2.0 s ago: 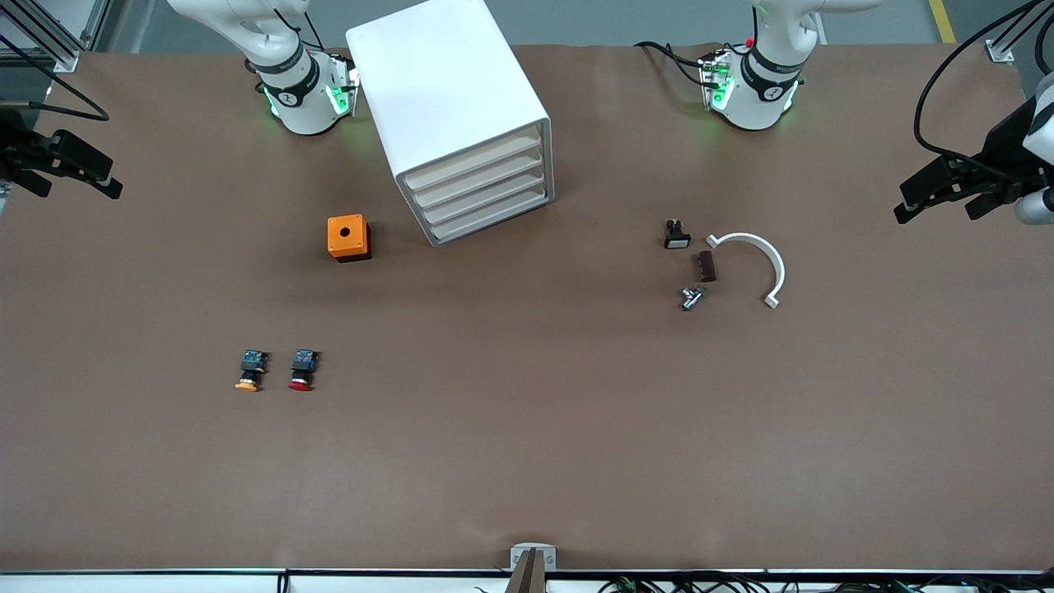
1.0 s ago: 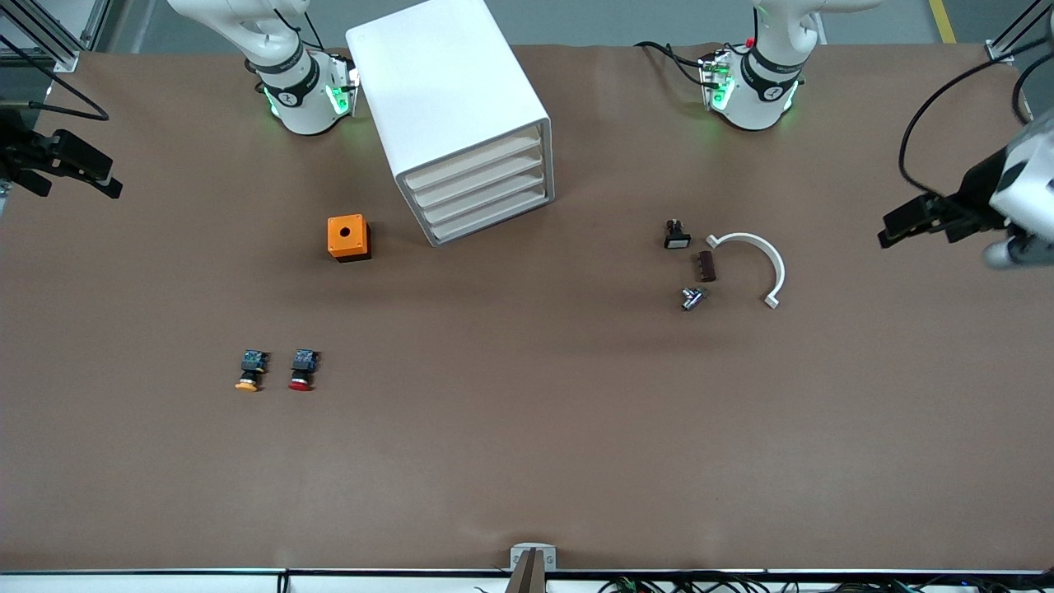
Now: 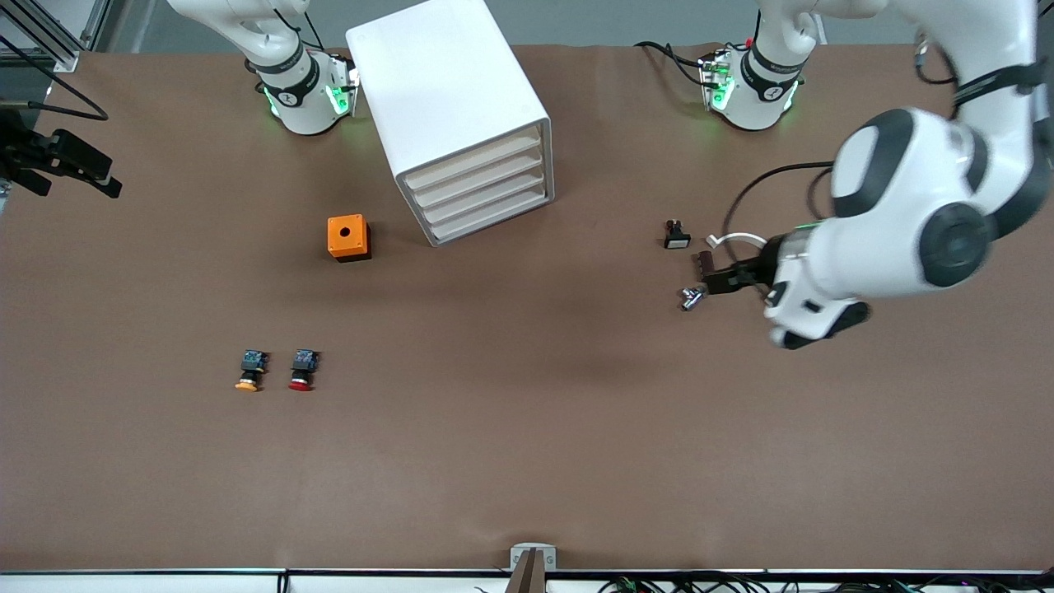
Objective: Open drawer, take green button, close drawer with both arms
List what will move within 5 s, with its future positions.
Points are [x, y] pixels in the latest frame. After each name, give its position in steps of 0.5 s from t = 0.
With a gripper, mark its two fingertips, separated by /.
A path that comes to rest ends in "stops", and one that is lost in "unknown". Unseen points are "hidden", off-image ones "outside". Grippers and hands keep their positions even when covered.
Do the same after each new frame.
white drawer: [461, 152] [461, 152] [461, 152] [461, 152] [461, 152] [461, 152] [461, 152] [462, 153] [463, 154] [471, 173] [484, 203]
robot's left gripper: [706, 280]/[756, 260] [604, 291]/[634, 248] [560, 272]/[567, 229] [553, 232]/[553, 204] [543, 202]/[543, 188] [532, 202]/[531, 188] [526, 200]/[525, 186] [517, 182]/[516, 171] [513, 172]/[513, 169] [523, 193]/[522, 191] [538, 227]/[538, 225]

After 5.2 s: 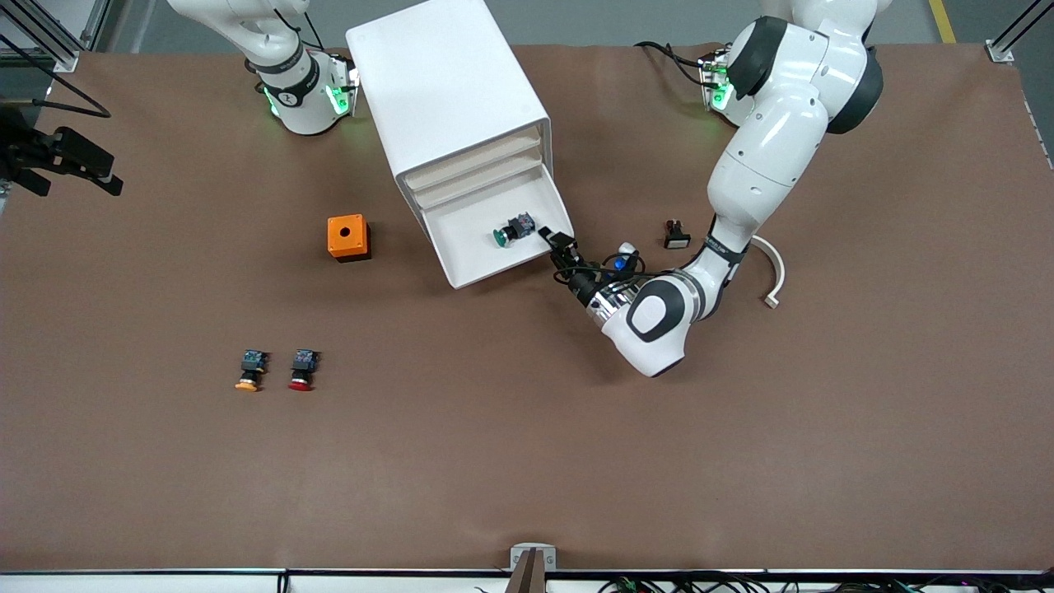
robot's left gripper: [540, 231]/[540, 229] [542, 254]/[546, 234] [557, 305]/[578, 265] [575, 349]/[602, 312] [598, 378]/[633, 347] [626, 389]/[666, 360] [636, 392]/[677, 364] stops
robot's right gripper: [50, 190]/[118, 189] [52, 190]/[120, 189] [52, 190]/[120, 189] [50, 189]/[118, 188] [55, 191]/[122, 190] [56, 192]/[123, 192] [64, 202]/[130, 201] [86, 226]/[148, 226] [88, 240]/[149, 241] [128, 231]/[183, 247] [224, 212]/[272, 242]

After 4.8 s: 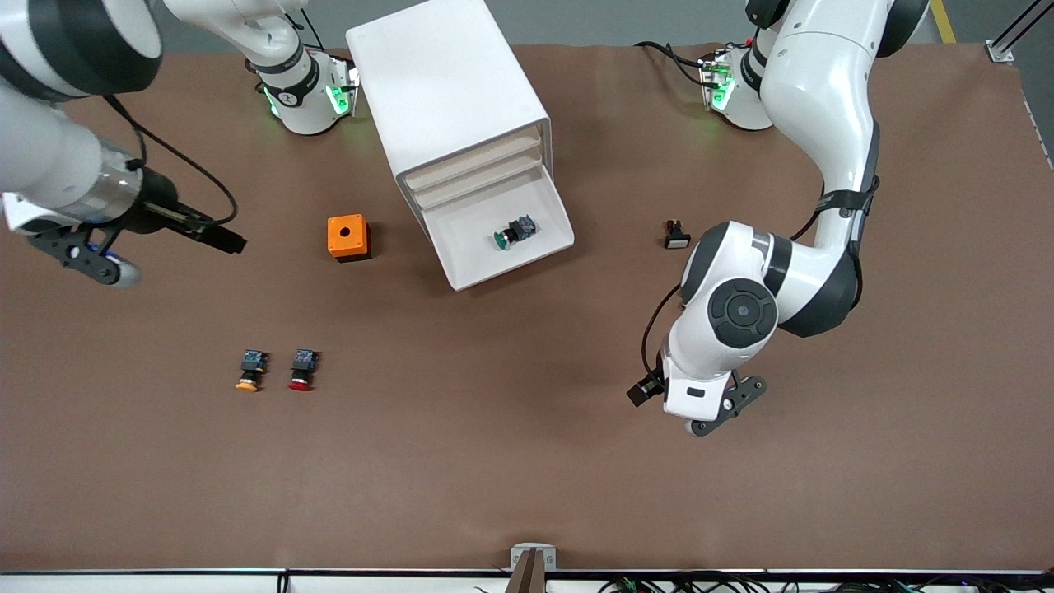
robot's right gripper: [193, 219]/[242, 245] [306, 206]/[348, 241] [372, 197]/[407, 236] [427, 188]/[458, 226] [455, 192]/[483, 231] [476, 197]/[503, 234] [482, 202]/[508, 239] [493, 209]/[518, 245] [501, 211]/[526, 245] stops

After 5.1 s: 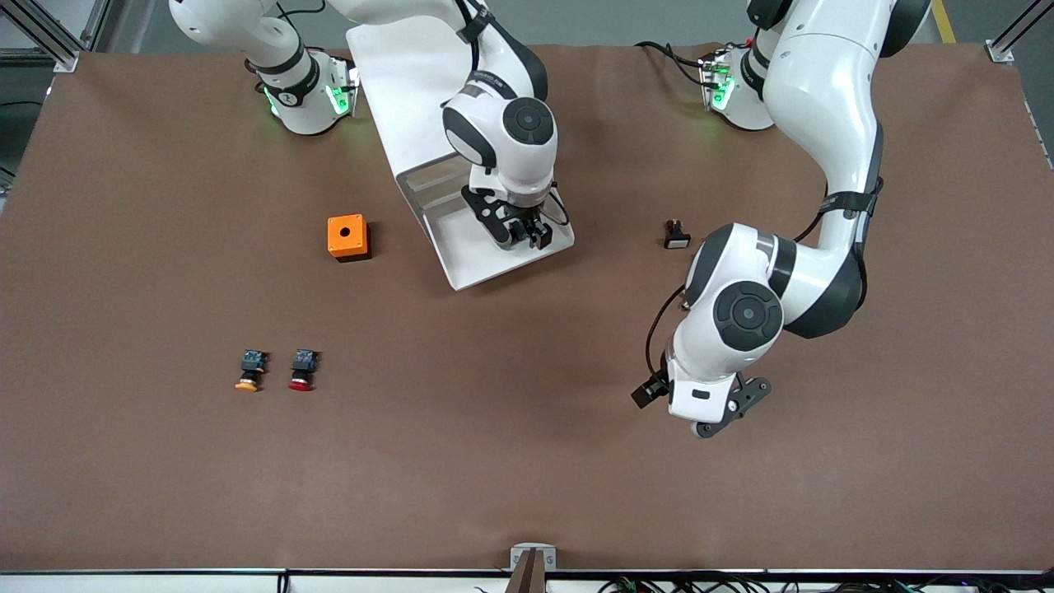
white drawer: [489, 216] [489, 216] [489, 216] [489, 216] [489, 216] [489, 216] [489, 216] [489, 216] [487, 211] [484, 205] [471, 175]
green push button: [516, 231] [516, 231] [516, 231] [511, 239] [472, 248] [420, 274] [375, 303] [348, 332] [343, 345] [340, 356] [345, 359]
robot's left gripper: [645, 396]/[686, 367] [645, 396]/[686, 367] [645, 396]/[686, 367] [644, 395]/[685, 366] [631, 386]/[672, 359] [602, 365]/[644, 342] [559, 338]/[600, 317] [525, 311]/[565, 292] [505, 289]/[546, 273] [491, 272]/[532, 258] [473, 244]/[512, 230]
robot's right gripper: [509, 213]/[533, 243] [512, 216]/[532, 241] [519, 226]/[530, 241] [508, 235]/[520, 250] [477, 245]/[492, 260] [425, 247]/[443, 260] [369, 287]/[389, 297] [348, 316]/[369, 323] [335, 343]/[355, 347] [328, 355]/[348, 357] [339, 356]/[358, 359]

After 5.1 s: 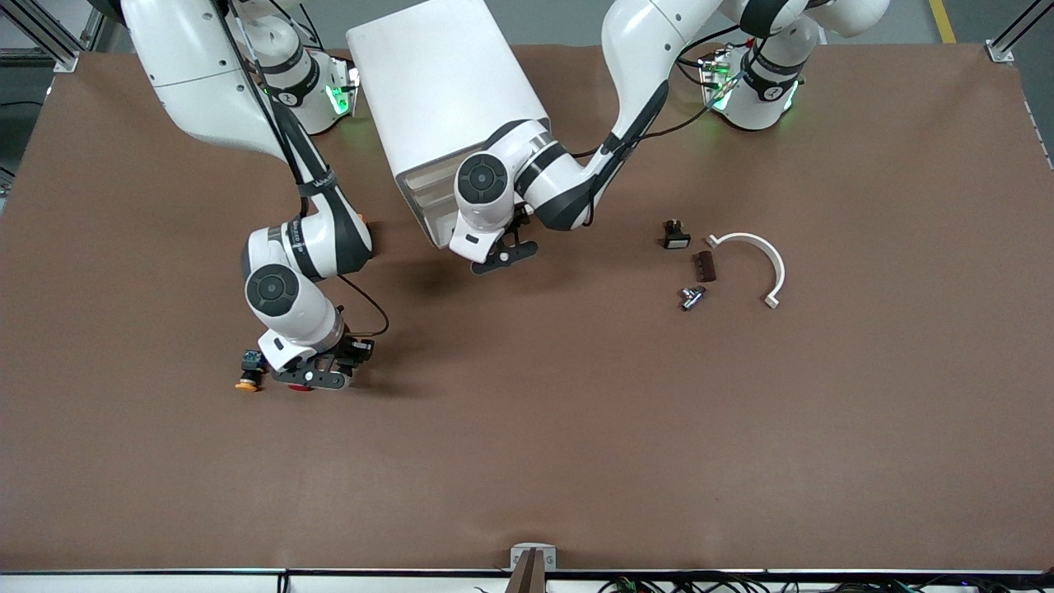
white drawer: [469, 171] [461, 152] stops
robot's left gripper: [471, 241]/[510, 227] [460, 223]/[497, 205] [460, 222]/[496, 204] [465, 246]/[502, 225] [502, 287]/[543, 261] [597, 265]/[648, 241] [732, 263]/[789, 247] [788, 271]/[844, 258] [836, 265]/[893, 255] [881, 250]/[940, 242] [912, 231]/[976, 223]
robot's right gripper: [339, 356]/[358, 359] [340, 355]/[359, 358] [345, 355]/[364, 357] [331, 358]/[373, 363] [307, 359]/[353, 361] [251, 346]/[302, 346] [196, 321]/[251, 322] [140, 286]/[200, 287] [81, 268]/[145, 268] [71, 258]/[137, 258] [62, 255]/[126, 256]

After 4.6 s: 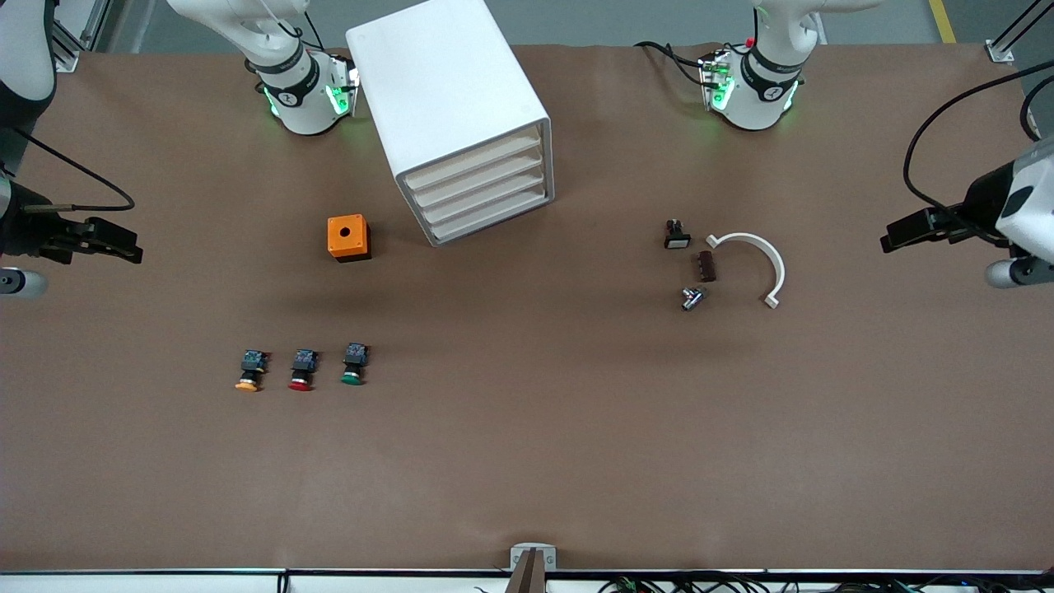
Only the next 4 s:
robot's left gripper: [884, 247]/[944, 239] [915, 233]/[979, 225] stops
robot's right gripper: [71, 257]/[137, 257] [61, 255]/[126, 256] [61, 256]/[127, 256] [51, 244]/[118, 245] [31, 221]/[99, 224] [28, 219]/[97, 221] [25, 221]/[96, 222] [5, 211]/[80, 211] [19, 194]/[91, 195]

